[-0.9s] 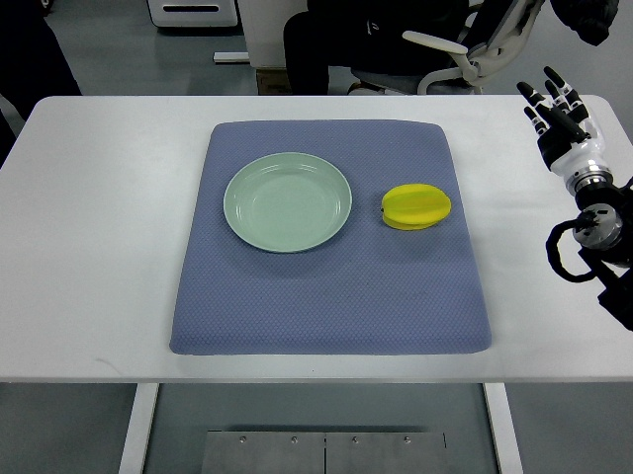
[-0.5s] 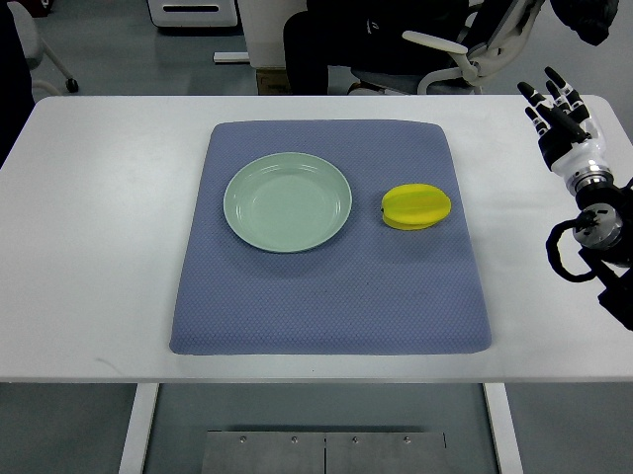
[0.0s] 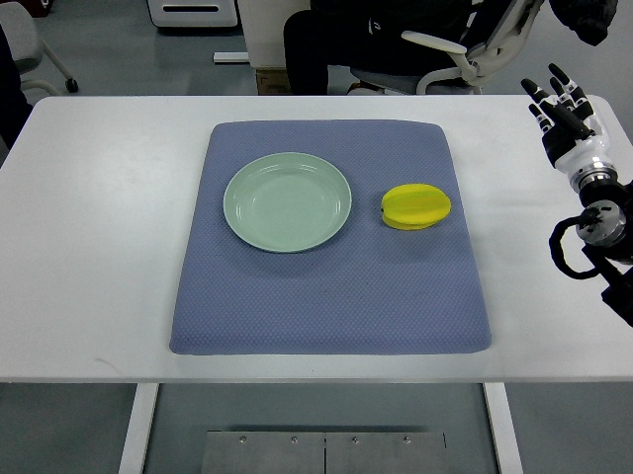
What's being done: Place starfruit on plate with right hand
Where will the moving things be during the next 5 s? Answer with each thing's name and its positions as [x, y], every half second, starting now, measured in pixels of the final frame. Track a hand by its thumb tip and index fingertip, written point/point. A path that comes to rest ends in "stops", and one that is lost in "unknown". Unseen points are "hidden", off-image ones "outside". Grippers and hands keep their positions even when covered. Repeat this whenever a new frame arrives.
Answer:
yellow starfruit: [416, 206] [416, 206] [416, 206] [416, 206] [416, 206] [416, 206] [416, 206] [416, 208] [414, 205] [412, 198] [443, 126]
black and white robot hand: [523, 81]/[551, 65] [531, 75]/[560, 59] [525, 87]/[554, 71] [449, 94]/[465, 52] [440, 167]/[433, 116] [426, 218]/[406, 162] [415, 232]/[395, 178] [409, 235]/[391, 186] [404, 227]/[390, 183] [400, 214]/[388, 173] [432, 143]/[418, 97]

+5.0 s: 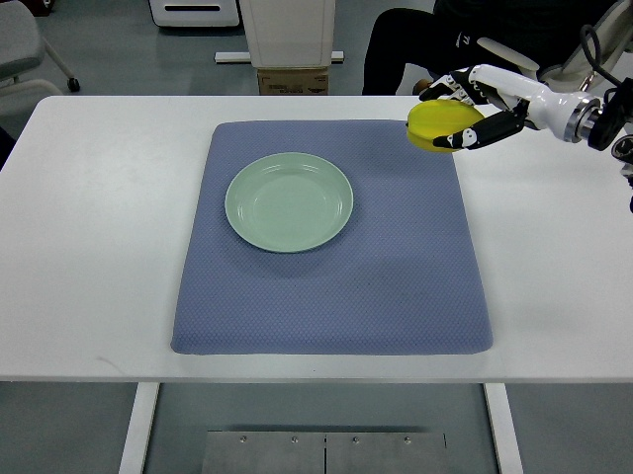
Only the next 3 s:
yellow starfruit: [445, 125] [381, 144] [326, 162] [306, 181] [309, 190] stops
black and white robot hand: [434, 142]/[420, 97] [370, 160]/[357, 115] [316, 178]/[303, 135] [293, 187]/[283, 138] [302, 154]/[302, 97] [349, 118]/[365, 79] [398, 126]/[417, 107]

